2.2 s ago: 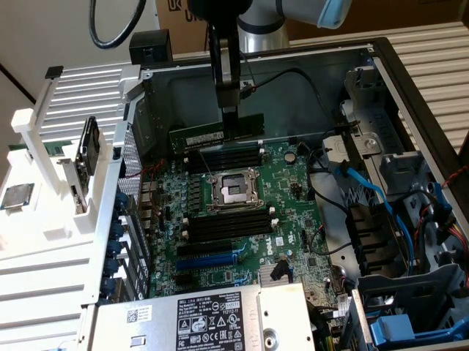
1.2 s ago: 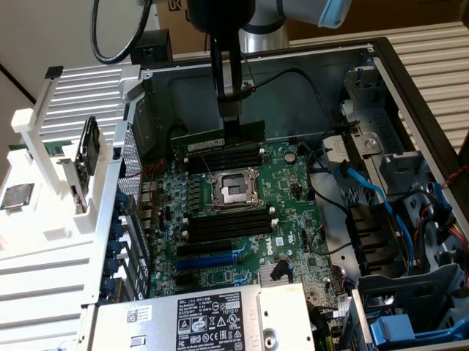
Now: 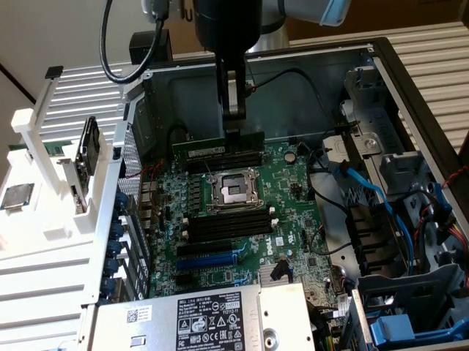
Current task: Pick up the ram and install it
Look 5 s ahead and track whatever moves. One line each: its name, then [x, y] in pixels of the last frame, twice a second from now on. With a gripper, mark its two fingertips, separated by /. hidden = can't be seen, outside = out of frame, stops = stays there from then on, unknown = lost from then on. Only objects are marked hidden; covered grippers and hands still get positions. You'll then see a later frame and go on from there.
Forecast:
green RAM stick: [218, 148] [222, 150] [224, 151] [225, 154] [227, 155] [228, 165] [229, 179] [229, 189] [229, 197] [229, 202] [229, 203]
black robot gripper: [233, 146]/[232, 142] [237, 148]/[236, 144] [239, 150]/[239, 146] [240, 151]/[240, 148] [242, 153]/[242, 149] [243, 162]/[242, 158] [243, 176]/[242, 173] [243, 187]/[243, 183] [243, 194]/[243, 191] [243, 199]/[243, 196] [243, 201]/[242, 198]

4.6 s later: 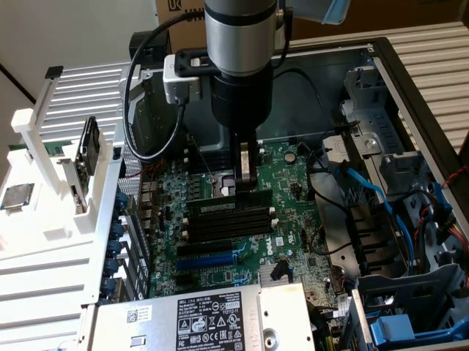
green RAM stick: [229, 203] [229, 204] [229, 205] [229, 206] [229, 207] [229, 208] [229, 209] stops
black robot gripper: [243, 200]/[243, 197] [243, 202]/[242, 198] [243, 203]/[242, 199] [243, 204]/[242, 200] [243, 205]/[242, 201] [242, 206]/[242, 202] [242, 206]/[241, 203] stops

